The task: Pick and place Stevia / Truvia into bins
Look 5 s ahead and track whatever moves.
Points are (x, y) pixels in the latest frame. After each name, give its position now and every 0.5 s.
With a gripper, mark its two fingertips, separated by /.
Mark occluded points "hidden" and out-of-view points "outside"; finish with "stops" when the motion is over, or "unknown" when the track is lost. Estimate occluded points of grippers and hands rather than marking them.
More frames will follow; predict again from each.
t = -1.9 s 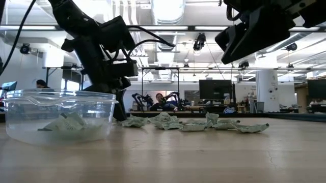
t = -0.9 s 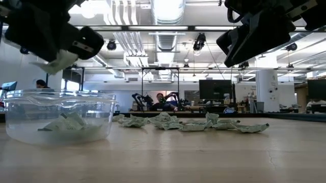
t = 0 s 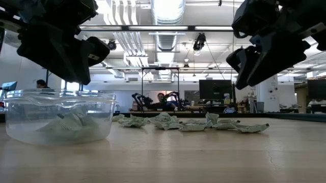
clear plastic container: (59, 117) (59, 117) (59, 117) (59, 117) (59, 117) (59, 117) (59, 117) (67, 117) (75, 117) stops
green sweetener packet: (76, 124) (76, 124) (76, 124) (76, 124) (76, 124) (76, 124) (76, 124) (81, 124) (89, 124) stops
green sweetener packet: (251, 128) (248, 128) (231, 96) (215, 64) (184, 50) (128, 63) (72, 76) (76, 116) (83, 127) stops
green sweetener packet: (211, 119) (211, 118) (209, 120) (207, 122) stops
robot's left gripper: (87, 82)/(76, 81) (89, 62)/(79, 58) (87, 59)/(76, 55) (103, 46)/(98, 44) (102, 53)/(98, 53) (97, 61)/(95, 63) stops
robot's right gripper: (249, 86)/(239, 89) (259, 131)/(249, 130) (253, 125)/(251, 125) (242, 101)/(241, 101) (183, 27)/(183, 27) (92, 39)/(92, 39) (83, 82)/(83, 82) (102, 90)/(100, 88) (156, 76)/(149, 77) (197, 127)/(190, 125) (190, 128)/(187, 125)

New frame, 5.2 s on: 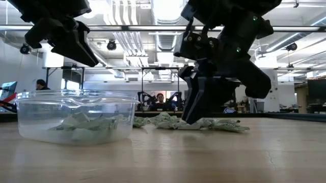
green sweetener packet: (190, 126) (190, 126) (182, 127) (157, 130) (146, 131) (146, 131) (146, 131) (146, 131) (147, 131) (150, 130) (159, 120)
robot's right gripper: (188, 123)/(185, 121) (194, 130)/(191, 127) (193, 127)/(193, 127) (170, 66)/(170, 66) (167, 71)/(166, 71) (165, 101)/(154, 99) (158, 120)/(148, 116) (157, 120)/(148, 116) (150, 139)/(142, 134) (151, 139)/(150, 138) (163, 128)/(163, 128)

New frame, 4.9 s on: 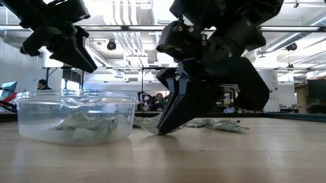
green sweetener packet: (158, 126) (162, 98) (129, 44) (115, 32) (104, 50) (102, 69) (91, 115) (89, 125) stops
green sweetener packet: (118, 118) (118, 118) (118, 118) (118, 118) (118, 118) (118, 118) (118, 118) (118, 118) (118, 118) (118, 118) (115, 111)
robot's left gripper: (95, 67)/(93, 69) (95, 67)/(93, 69) (96, 67)/(93, 69) (96, 67)/(93, 69) (96, 67)/(93, 69) (96, 67)/(93, 69) (101, 63)/(101, 65) (112, 78)/(113, 79) (113, 108)/(114, 109) (120, 117)/(121, 118) (117, 118)/(117, 118)
robot's right gripper: (161, 130)/(161, 130) (159, 96)/(159, 96) (131, 53)/(131, 53) (118, 37)/(118, 37) (104, 56)/(104, 56) (107, 62)/(106, 62) (134, 79)/(131, 77) (182, 80)/(178, 80) (204, 85)/(199, 85) (206, 88)/(202, 88) (210, 93)/(206, 93)

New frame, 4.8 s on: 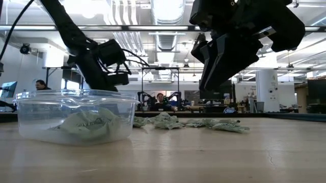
green sweetener packet: (118, 118) (111, 100) (103, 83) (106, 95) (109, 107) (112, 115) (114, 115) stops
green sweetener packet: (230, 127) (230, 127) (230, 127) (230, 127) (230, 127) (232, 127) (235, 127) (226, 116) (198, 91) (167, 65) (127, 42)
robot's left gripper: (118, 119)/(119, 119) (111, 110)/(111, 110) (110, 83)/(110, 83) (84, 50)/(84, 50) (95, 75)/(94, 74) (107, 78)/(95, 76) (107, 78)/(95, 76) (106, 79)/(94, 77) (106, 80)/(93, 78) (86, 78)/(76, 75) (101, 70)/(97, 71)
robot's right gripper: (207, 90)/(203, 90) (217, 105)/(213, 104) (226, 113)/(222, 112) (229, 116)/(226, 115) (236, 122)/(233, 121) (229, 120)/(224, 118) (233, 126)/(226, 122) (238, 130)/(232, 127) (225, 119)/(225, 119) (160, 52)/(160, 52) (125, 36)/(125, 36)

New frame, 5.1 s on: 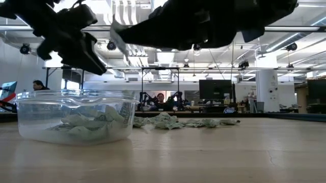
green sweetener packet: (119, 37) (91, 79) (91, 106) stops
green sweetener packet: hidden hidden hidden hidden hidden hidden hidden hidden hidden (117, 97) (103, 75)
robot's left gripper: (105, 70)/(102, 72) (117, 78)/(116, 82) (123, 94)/(122, 97) (126, 110)/(125, 114) (124, 115)/(122, 119) (121, 106)/(120, 109) (120, 110)/(119, 113) (120, 119)/(119, 121) (118, 120)/(118, 121) (117, 109)/(117, 109) (103, 65)/(102, 64)
robot's right gripper: (119, 39)/(119, 39) (96, 78)/(96, 77) (155, 72)/(148, 72) (209, 95)/(200, 95) (207, 96)/(201, 96) (207, 97)/(202, 97) (204, 95)/(199, 95) (204, 95)/(199, 95) (204, 96)/(200, 96) (205, 97)/(201, 97) (206, 98)/(201, 98)

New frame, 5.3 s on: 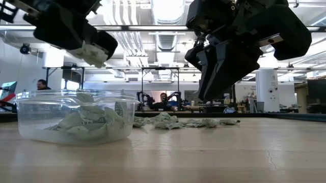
green sweetener packet: (89, 54) (93, 85) (89, 103) stops
green sweetener packet: (210, 123) (210, 123) (210, 123) (210, 123) (210, 123) (208, 119) (189, 91) (143, 28) (102, 50) (88, 88) (84, 108)
robot's left gripper: (87, 55)/(84, 54) (95, 86)/(88, 83) (105, 71)/(94, 67) (105, 63)/(96, 60) (105, 67)/(96, 64) (105, 67)/(96, 64) (101, 83)/(93, 83) (104, 88)/(100, 89) (109, 83)/(107, 86) (109, 84)/(107, 87) (122, 76)/(121, 79)
robot's right gripper: (207, 99)/(203, 99) (211, 103)/(207, 102) (214, 112)/(212, 111) (210, 122)/(208, 119) (214, 127)/(209, 121) (213, 125)/(213, 125) (192, 99)/(192, 99) (141, 33)/(141, 33) (102, 54)/(102, 54) (104, 62)/(104, 62) (191, 86)/(185, 85)

